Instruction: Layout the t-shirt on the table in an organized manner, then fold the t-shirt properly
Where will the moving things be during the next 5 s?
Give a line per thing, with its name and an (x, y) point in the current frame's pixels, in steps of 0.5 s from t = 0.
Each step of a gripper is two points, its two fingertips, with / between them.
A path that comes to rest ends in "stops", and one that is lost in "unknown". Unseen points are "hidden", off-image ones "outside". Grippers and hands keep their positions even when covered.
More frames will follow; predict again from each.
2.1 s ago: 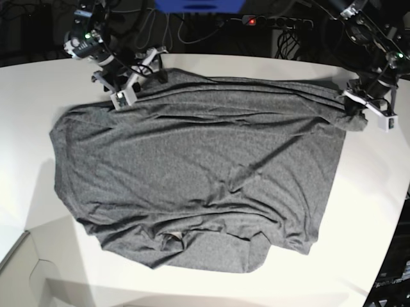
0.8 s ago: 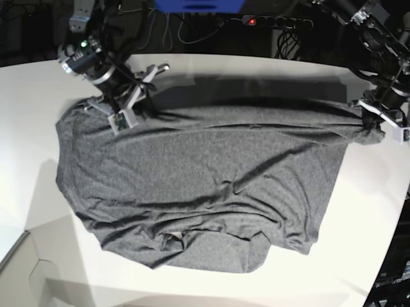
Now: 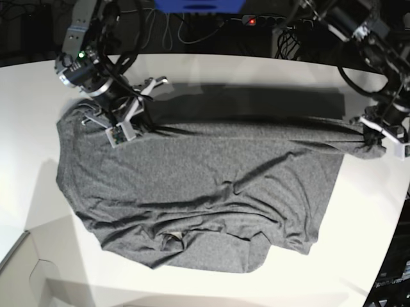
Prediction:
grey long-sleeved t-shirt: (199, 180) (197, 183) (196, 186) (194, 188) stops
robot's left gripper: (369, 141)/(367, 141) (352, 175)/(350, 175) (333, 175)/(331, 175) (334, 188)/(333, 188) (336, 193)/(335, 193) (334, 194)/(333, 194) (347, 195)/(325, 195) (335, 177)/(312, 176) (324, 173)/(303, 174) (327, 171)/(307, 172) (328, 171)/(307, 172)
robot's right gripper: (149, 127)/(148, 127) (147, 136)/(146, 137) (144, 151)/(143, 151) (145, 156)/(144, 157) (146, 166)/(145, 166) (148, 158)/(141, 161) (123, 143)/(103, 152) (104, 116)/(84, 122) (107, 111)/(87, 118) (108, 111)/(90, 117) (101, 118)/(100, 118)

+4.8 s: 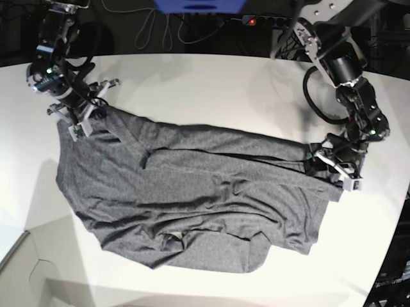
robot's left gripper: (327, 171)/(307, 172) (330, 171)/(310, 172) (330, 170)/(310, 171) (337, 174)/(316, 175) (336, 181)/(315, 182) (334, 177)/(314, 179) (342, 179)/(321, 181) (343, 167)/(321, 172) (349, 157)/(325, 164) (337, 168)/(315, 177) (320, 170)/(319, 171)
robot's right gripper: (103, 114)/(102, 115) (90, 135)/(90, 135) (80, 164)/(80, 164) (85, 159)/(84, 159) (80, 138)/(72, 140) (68, 130)/(60, 131) (52, 132)/(37, 134) (54, 124)/(38, 125) stops

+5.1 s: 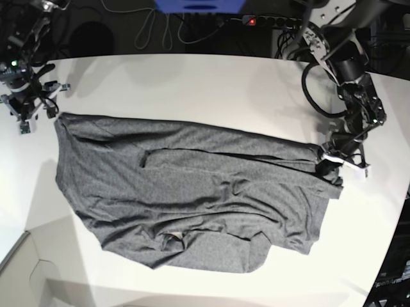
grey long-sleeved t-shirt: (192, 189) (192, 189) (194, 179) (197, 167) (200, 158) (202, 152) (204, 146) stops
robot's left gripper: (320, 170)/(319, 170) (323, 169)/(321, 169) (327, 165)/(325, 166) (340, 135)/(339, 135) (347, 117)/(345, 117) (357, 111)/(355, 111) (351, 101)/(349, 102) (358, 99)/(345, 101) (384, 102)/(364, 109) (385, 172)/(363, 178) (377, 168)/(355, 173)
robot's right gripper: (54, 115)/(39, 117) (74, 124)/(57, 126) (74, 120)/(64, 121) (59, 104)/(57, 105) (65, 78)/(63, 79) (69, 69)/(67, 69) (72, 67)/(68, 68) (68, 64)/(57, 65) (45, 82)/(27, 80) (63, 143)/(42, 144) (102, 195)/(81, 198)

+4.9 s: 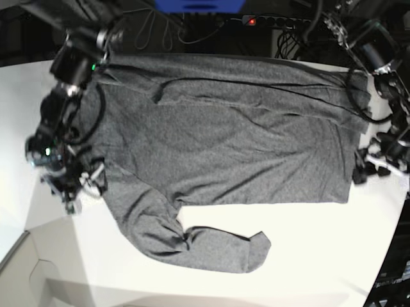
grey long-sleeved t-shirt: (204, 146) (204, 146) (204, 146) (204, 146) (204, 146) (204, 146) (203, 147) (203, 149) (204, 139) (203, 127) (201, 123)
robot's left gripper: (379, 179)/(357, 184) (384, 178)/(361, 183) (346, 202)/(324, 207) (336, 206)/(315, 213) (343, 198)/(320, 203) (343, 196)/(332, 199) (338, 200)/(337, 200) (344, 214)/(343, 214) (349, 199)/(348, 199) (358, 169)/(357, 170) (367, 150)/(366, 150)
robot's right gripper: (102, 184)/(80, 187) (118, 200)/(99, 200) (114, 195)/(113, 195) (113, 194)/(112, 194) (111, 193)/(110, 193) (111, 193)/(110, 193) (108, 194)/(107, 194) (87, 204)/(86, 204) (81, 181)/(80, 182) (83, 136)/(82, 136) (77, 120)/(75, 120)

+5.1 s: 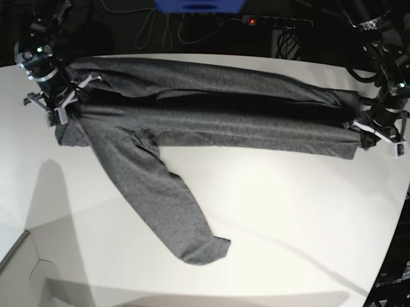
grey long-sleeved t-shirt: (201, 122) (199, 122) (199, 121) (198, 120) (198, 120) (198, 120) (198, 120) (198, 120) (199, 119) (201, 115) (203, 112)
robot's left gripper: (366, 145)/(365, 146) (356, 127)/(355, 128) (352, 119)/(351, 120) (356, 119)/(346, 121) (356, 119)/(346, 121) (355, 119)/(345, 122) stops
robot's right gripper: (77, 116)/(76, 117) (90, 105)/(89, 105) (91, 100)/(89, 100) (87, 94)/(77, 97) (75, 132)/(54, 135) (142, 192)/(122, 199) (146, 206)/(129, 209) (153, 196)/(142, 198) (147, 198)/(147, 199) (200, 175)/(199, 175) (254, 127)/(253, 128)

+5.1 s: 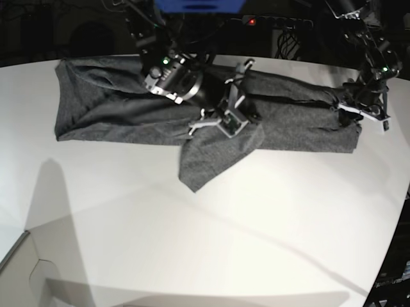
robot's left gripper: (352, 119)/(342, 123) (352, 124)/(342, 128) (356, 130)/(346, 135) (362, 147)/(352, 151) (270, 184)/(239, 180) (201, 164)/(167, 155) (202, 162)/(170, 155) (191, 164)/(183, 162) (215, 172)/(214, 172) (196, 174)/(175, 170) (193, 168)/(173, 165)
robot's right gripper: (258, 120)/(257, 121) (259, 107)/(258, 108) (262, 79)/(260, 83) (242, 91)/(230, 106) (143, 129)/(122, 139) (91, 141)/(69, 144) (90, 141)/(69, 144) (93, 139)/(71, 141) stops

